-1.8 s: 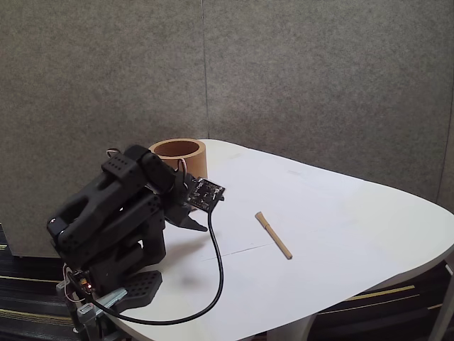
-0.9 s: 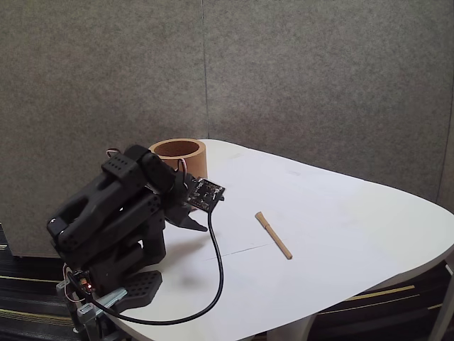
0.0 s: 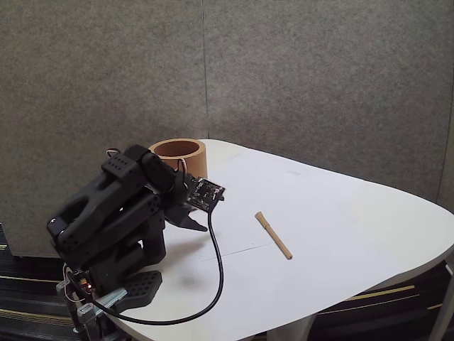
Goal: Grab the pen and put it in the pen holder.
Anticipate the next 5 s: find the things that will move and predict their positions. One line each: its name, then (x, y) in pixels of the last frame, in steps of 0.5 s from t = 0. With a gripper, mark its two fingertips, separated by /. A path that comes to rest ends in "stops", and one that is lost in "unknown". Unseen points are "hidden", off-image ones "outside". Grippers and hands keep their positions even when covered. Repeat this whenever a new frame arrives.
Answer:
gripper: (191, 243)/(213, 244) (191, 243)/(213, 244) (191, 243)/(213, 244) (191, 243)/(213, 244) (191, 243)/(213, 244) (191, 243)/(213, 244) (200, 209)/(222, 208) (213, 207)/(236, 208) (264, 220)/(285, 225) (261, 240)/(281, 247) (258, 248)/(279, 256)

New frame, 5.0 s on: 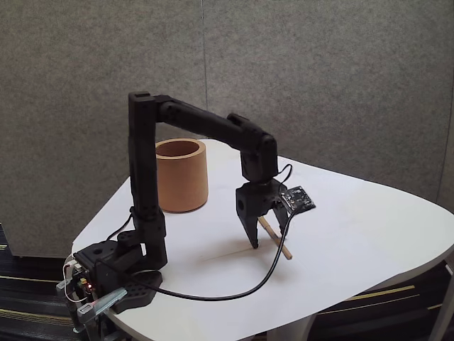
tan pen: (274, 235) (274, 235) (274, 235) (265, 236) (269, 213) (262, 140) (205, 89) (184, 99) (179, 113) (172, 142) (173, 146)
gripper: (258, 248)/(279, 256) (261, 251)/(281, 260) (261, 251)/(275, 258) (262, 249)/(262, 249) (274, 234)/(275, 234) (272, 134)/(272, 134) (207, 91)/(207, 91) (185, 99)/(185, 99) (180, 101)/(180, 101) (176, 136)/(176, 136) (175, 140)/(175, 140)

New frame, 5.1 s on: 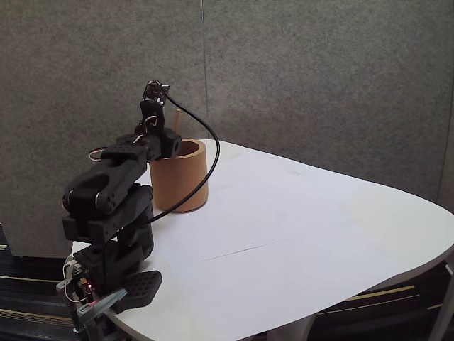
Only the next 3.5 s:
tan pen: (173, 147) (175, 162) (177, 165) stops
gripper: (175, 140)/(175, 140) (175, 140)/(180, 122) (175, 111)/(180, 89) (171, 57)/(182, 36) (222, 186)/(244, 182) (198, 243)/(219, 249) stops

